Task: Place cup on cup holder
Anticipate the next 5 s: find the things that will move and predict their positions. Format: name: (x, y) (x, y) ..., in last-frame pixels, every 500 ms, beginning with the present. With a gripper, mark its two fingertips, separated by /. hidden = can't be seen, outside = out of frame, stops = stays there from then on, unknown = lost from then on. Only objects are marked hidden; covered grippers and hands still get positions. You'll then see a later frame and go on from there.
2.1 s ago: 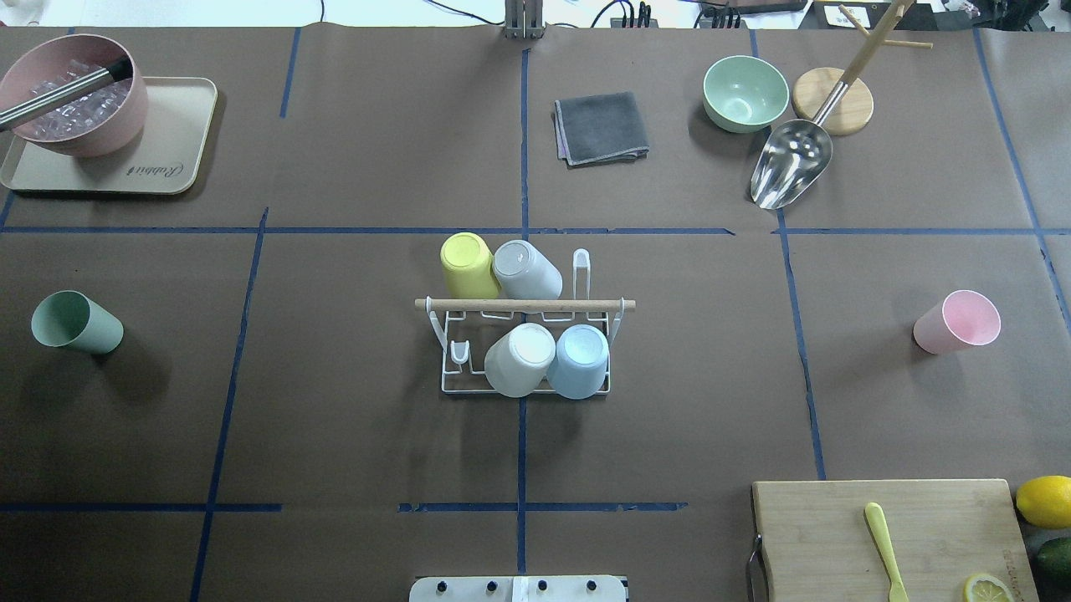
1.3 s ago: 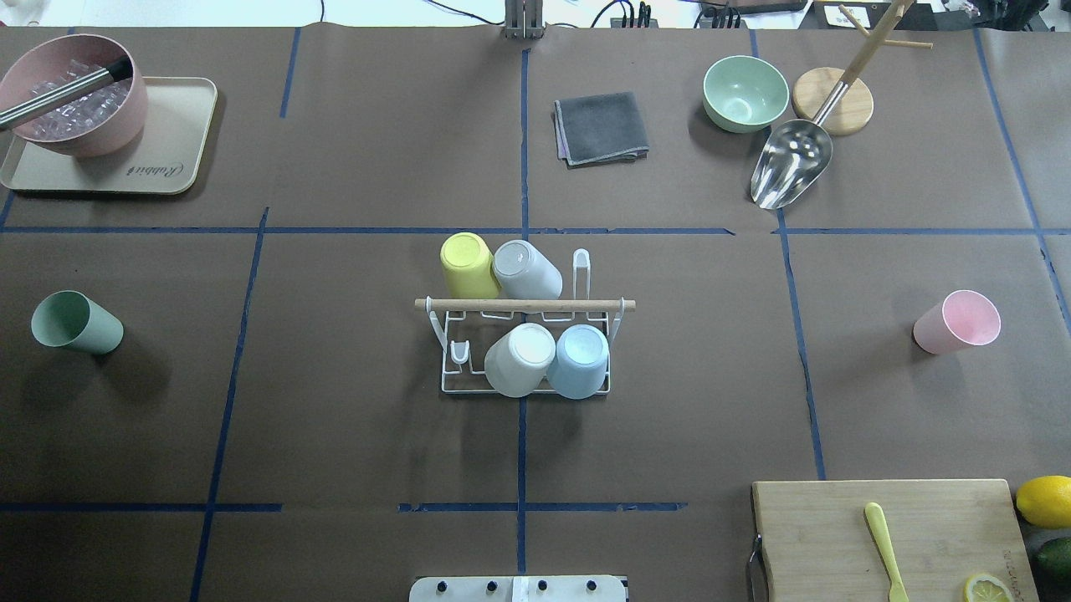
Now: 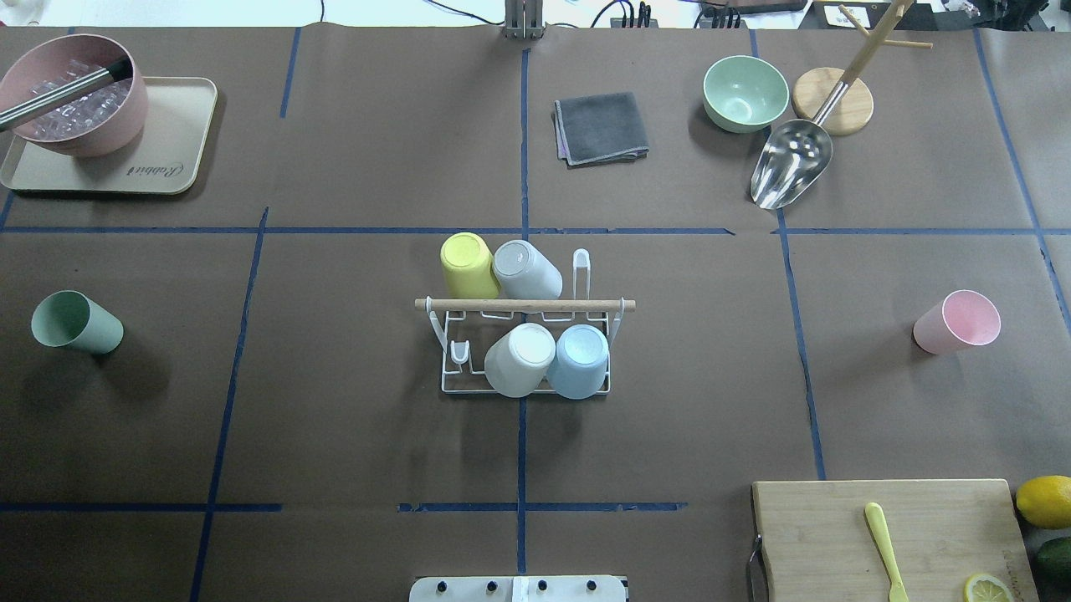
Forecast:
robot's left gripper: outside outside outside/(40, 189) (71, 226)/(132, 242) (95, 261)/(152, 279) (82, 274)/(135, 294) (66, 288)/(118, 306) (54, 301)/(110, 316) (61, 319)/(118, 331) (54, 335)/(112, 346) (52, 341)/(106, 350)
robot's right gripper: outside (978, 274)/(1036, 243) (887, 281)/(935, 244) (887, 295)/(930, 257) (899, 299)/(934, 259) (924, 308)/(952, 263) (923, 327)/(949, 282) (931, 336)/(956, 289) (941, 343)/(964, 295) (945, 353)/(967, 303) (951, 356)/(973, 307)

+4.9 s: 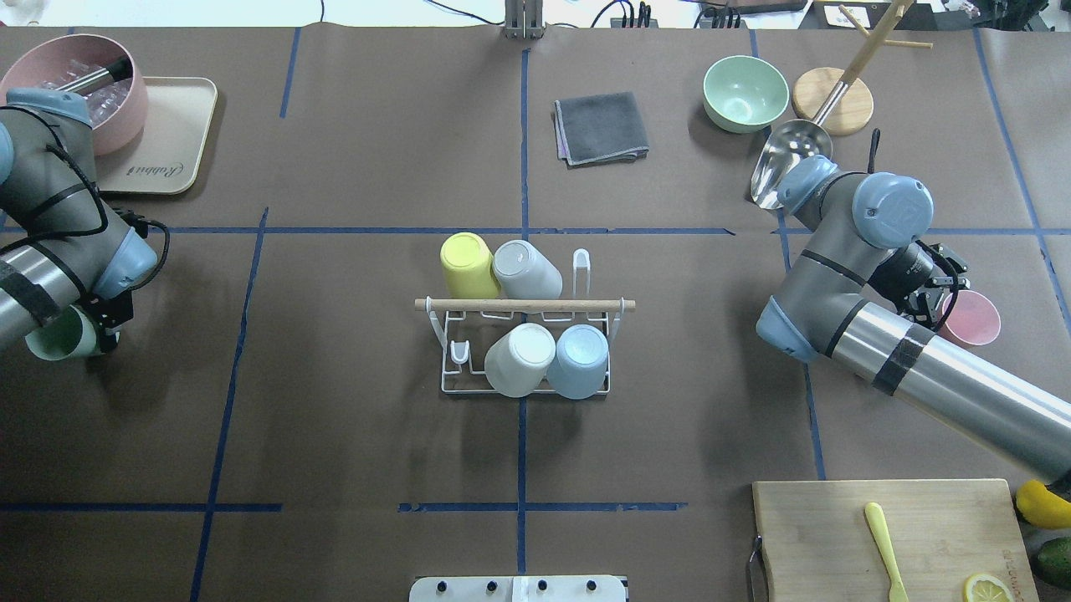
green cup: (70, 331) (75, 328) (87, 304) (127, 265) (195, 215) (263, 165) (296, 119) (340, 117) (398, 187) (427, 283) (443, 312)
pink cup: (957, 323) (959, 323) (953, 307) (907, 276) (823, 239) (740, 202) (676, 193) (648, 182) (618, 182) (583, 210) (576, 221)
robot's left gripper: (51, 340)/(107, 350) (61, 340)/(103, 348) (69, 316)/(109, 327) (115, 259)/(145, 279) (196, 195)/(219, 222) (270, 148)/(288, 181) (300, 109)/(317, 150) (355, 100)/(375, 148) (413, 169)/(438, 222) (442, 251)/(470, 307) (456, 283)/(482, 338)
robot's right gripper: (950, 356)/(972, 307) (955, 357)/(975, 309) (956, 348)/(972, 311) (916, 291)/(930, 251) (817, 255)/(831, 218) (734, 234)/(746, 199) (668, 229)/(677, 193) (631, 215)/(642, 176) (596, 215)/(611, 176) (561, 243)/(578, 202) (552, 253)/(569, 211)

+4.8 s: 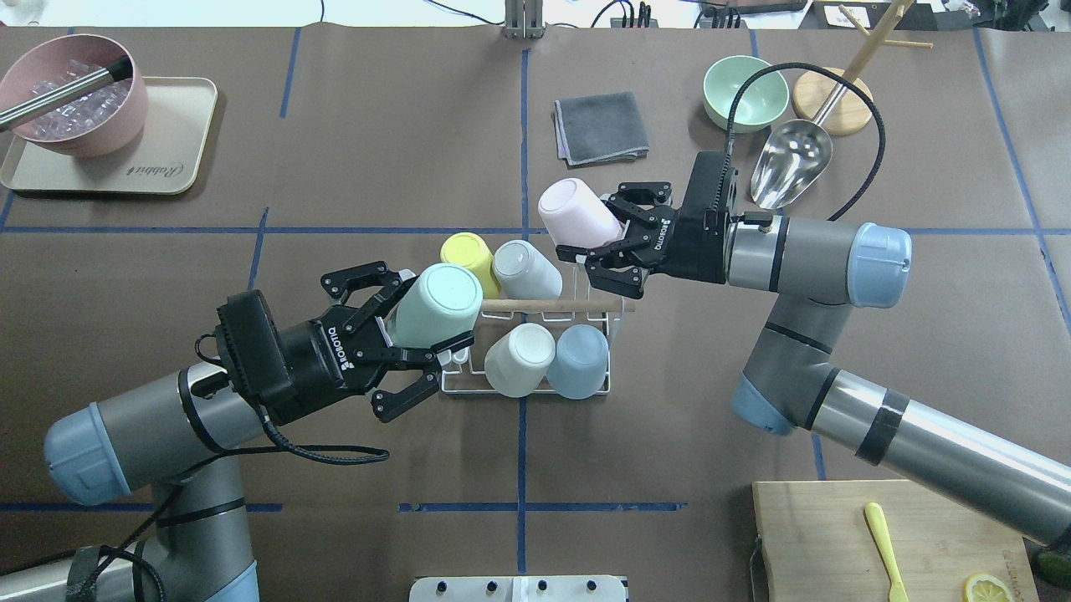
green cup: (437, 308) (451, 317) (455, 323) (457, 327) (449, 334) (451, 366) (457, 371) stops
pink cup: (579, 217) (572, 227) (572, 233) (572, 237) (574, 236) (576, 236) (578, 258) stops
robot's left gripper: (449, 278)/(475, 333) (464, 287)/(488, 340) (465, 295)/(489, 344) (466, 302)/(489, 350) (461, 303)/(484, 353) (444, 296)/(476, 366) (432, 266)/(467, 337) (397, 181)/(440, 248) (377, 134)/(427, 196) (313, 106)/(361, 163) (120, 93)/(180, 132)
robot's right gripper: (556, 250)/(573, 208) (549, 258)/(567, 215) (549, 264)/(567, 220) (549, 270)/(566, 227) (550, 269)/(567, 226) (552, 269)/(570, 226) (559, 280)/(582, 222) (559, 271)/(583, 213) (625, 216)/(644, 164) (857, 150)/(880, 121) outside

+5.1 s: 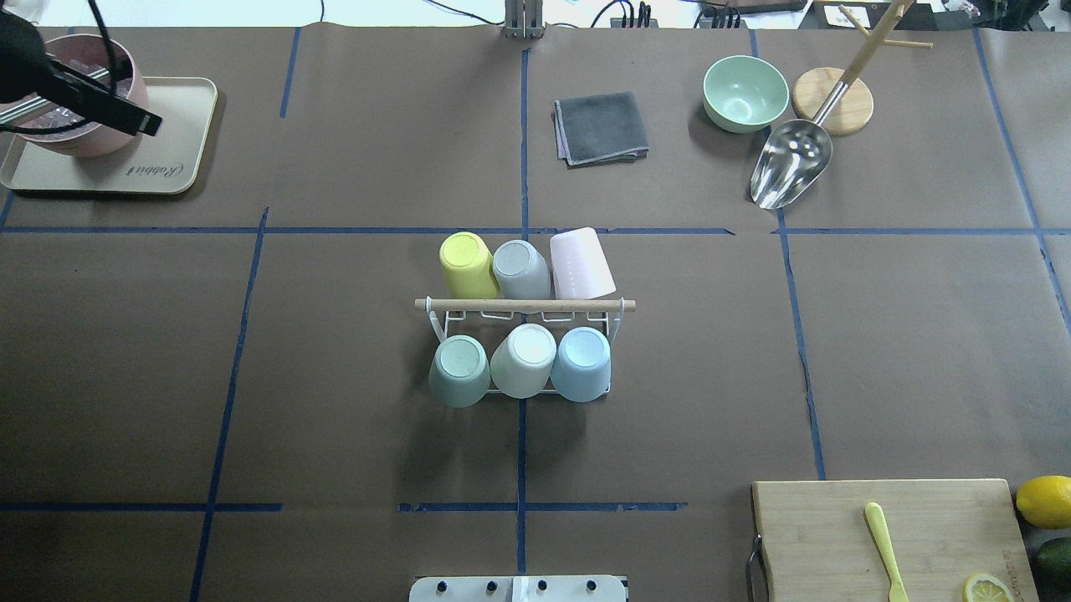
robot's left gripper: (84, 91)/(147, 126) outside/(7, 187) outside outside outside outside outside outside outside outside outside

